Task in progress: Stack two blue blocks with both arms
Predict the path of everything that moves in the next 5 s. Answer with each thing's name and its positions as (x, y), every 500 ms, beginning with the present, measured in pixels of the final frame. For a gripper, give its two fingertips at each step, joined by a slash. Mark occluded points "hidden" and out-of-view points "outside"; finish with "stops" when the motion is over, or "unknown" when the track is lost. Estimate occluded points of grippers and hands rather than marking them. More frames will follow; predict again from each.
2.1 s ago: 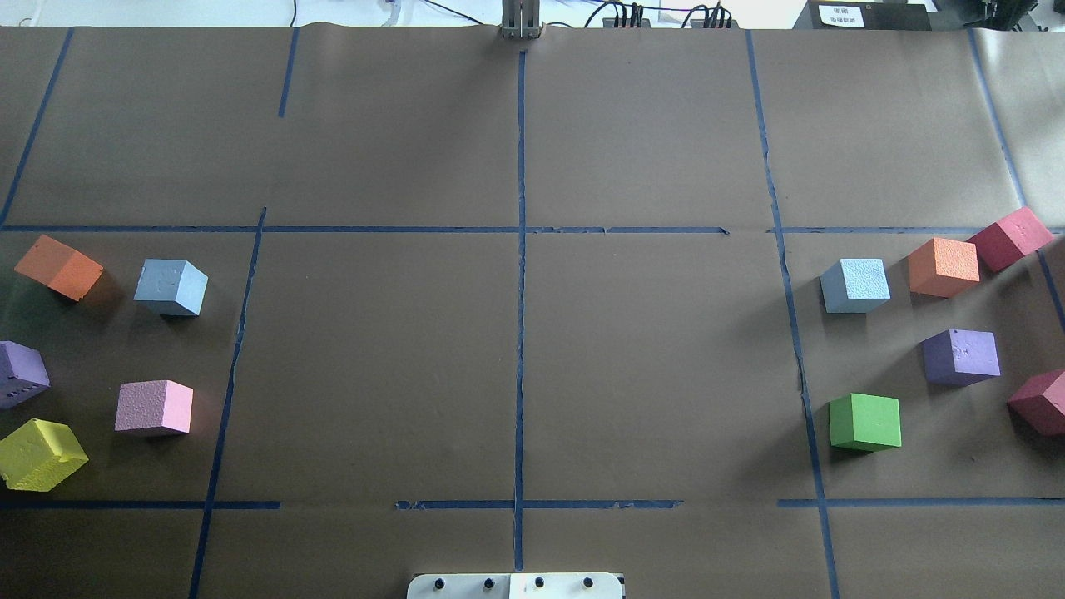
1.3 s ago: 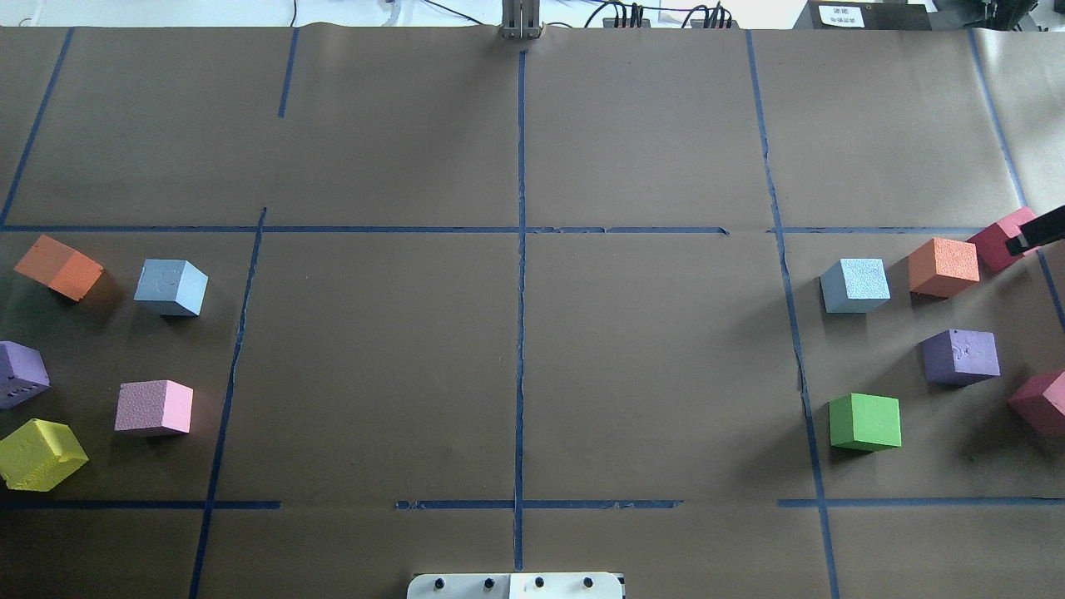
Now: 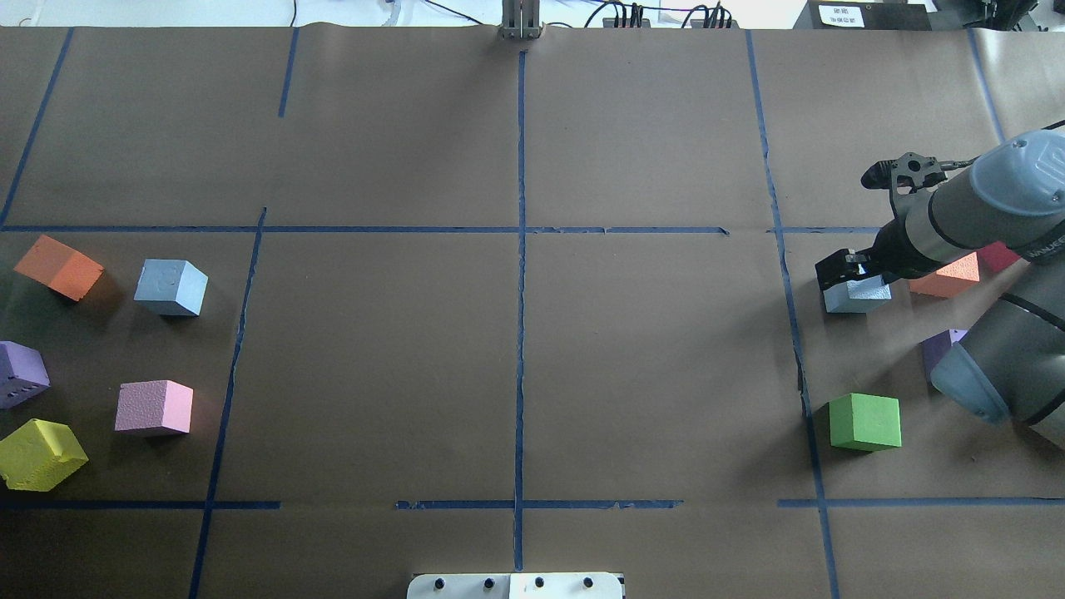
light blue block: (855, 285) (855, 285) (855, 285) (856, 285) (845, 283) (733, 266) (624, 283) (562, 303) (541, 309) (526, 307) (516, 306)
robot's right gripper: (822, 282)/(880, 276) (822, 280)/(880, 274) (829, 276)/(888, 271) (826, 291)/(884, 285) (823, 296)/(867, 291) (712, 274)/(749, 271) (576, 296)/(616, 296) (537, 316)/(577, 316) (523, 319)/(561, 319) (496, 308)/(544, 310) (542, 235)/(609, 235)

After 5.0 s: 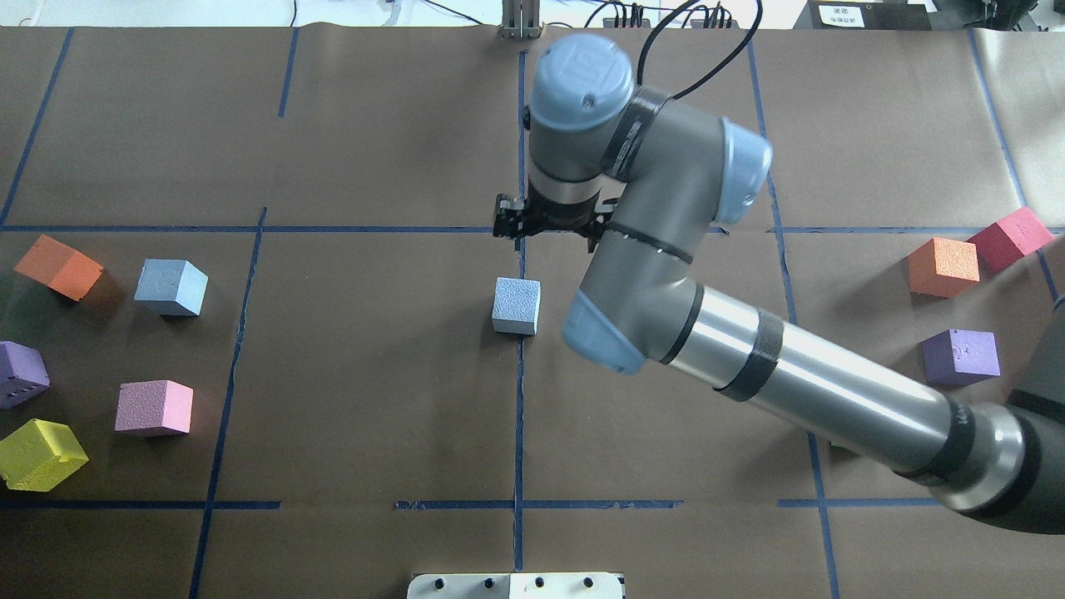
light blue block: (171, 288) (171, 288) (171, 288) (171, 288) (173, 288) (176, 289) (246, 254) (329, 256) (453, 267) (504, 285) (509, 296)
robot's left gripper: outside outside (62, 244)/(129, 244) (105, 261)/(170, 261) (141, 273)/(201, 276) (161, 288)/(209, 292) (218, 262)/(252, 266) (372, 231)/(408, 233) (482, 274)/(518, 277) (491, 291)/(526, 295) (490, 299)/(526, 302)
robot's right gripper: (545, 233)/(612, 233) (834, 193)/(904, 174) outside outside outside outside stops

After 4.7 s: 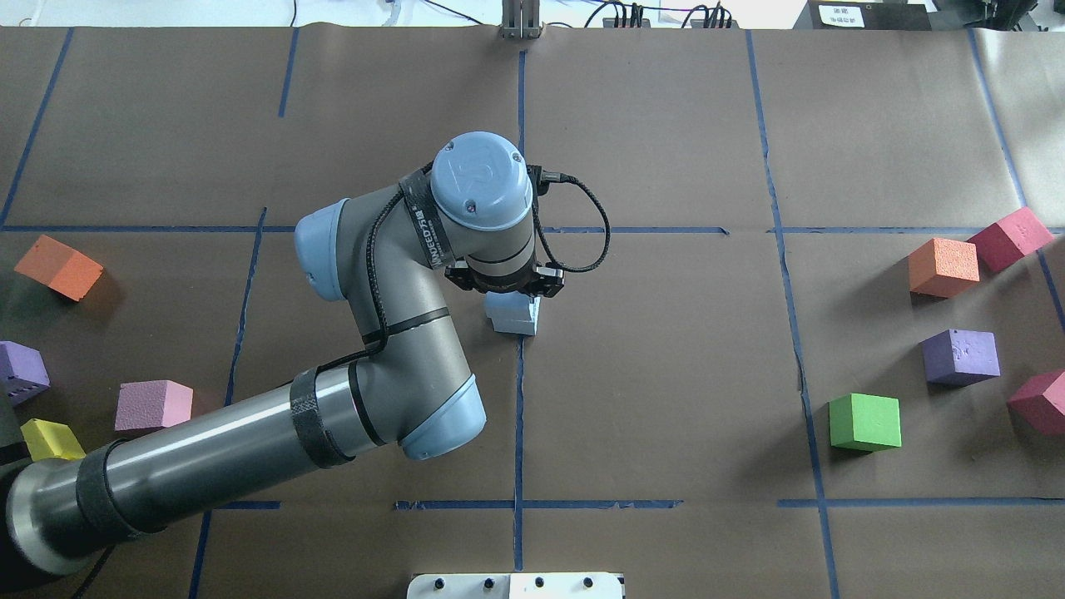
robot's left gripper: (491, 297)/(527, 301) (486, 297)/(534, 302) (463, 262)/(528, 270) (236, 207)/(301, 231) outside outside outside outside outside outside outside

